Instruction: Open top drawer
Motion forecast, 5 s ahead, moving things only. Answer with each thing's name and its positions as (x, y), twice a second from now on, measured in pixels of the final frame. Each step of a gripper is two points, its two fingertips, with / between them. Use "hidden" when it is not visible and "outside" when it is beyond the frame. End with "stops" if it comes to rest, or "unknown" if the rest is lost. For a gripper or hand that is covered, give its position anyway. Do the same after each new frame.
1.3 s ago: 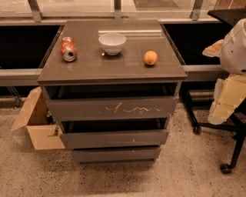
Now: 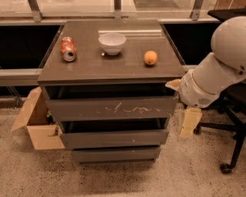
scratched gray drawer: (113, 102) (113, 102) (113, 102) (113, 102) (113, 102) (113, 102) (113, 102) (113, 102) (113, 104) (113, 108) (113, 110)
robot gripper: (166, 85)/(183, 138) (160, 87)/(176, 137) (155, 89)/(169, 136) (152, 91)/(162, 136) (151, 91)/(160, 135) (149, 91)/(158, 134) (145, 92)/(154, 133) (143, 94)/(150, 127) (143, 98)/(147, 119) (144, 102)/(145, 114) (144, 105)/(145, 115)

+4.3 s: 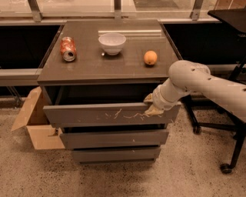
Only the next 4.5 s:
scratched gray drawer: (113, 107) (113, 109) (113, 112) (113, 113) (113, 113) (113, 112) (113, 113) (113, 114) (113, 115) (113, 127)
robot gripper: (144, 102)/(145, 113) (144, 104)/(145, 115) (144, 106)/(145, 116) (144, 106)/(147, 119) (143, 100)/(150, 126) (143, 95)/(153, 132) (141, 97)/(152, 135) (139, 103)/(149, 136) (137, 110)/(145, 137) (140, 123)/(143, 133)

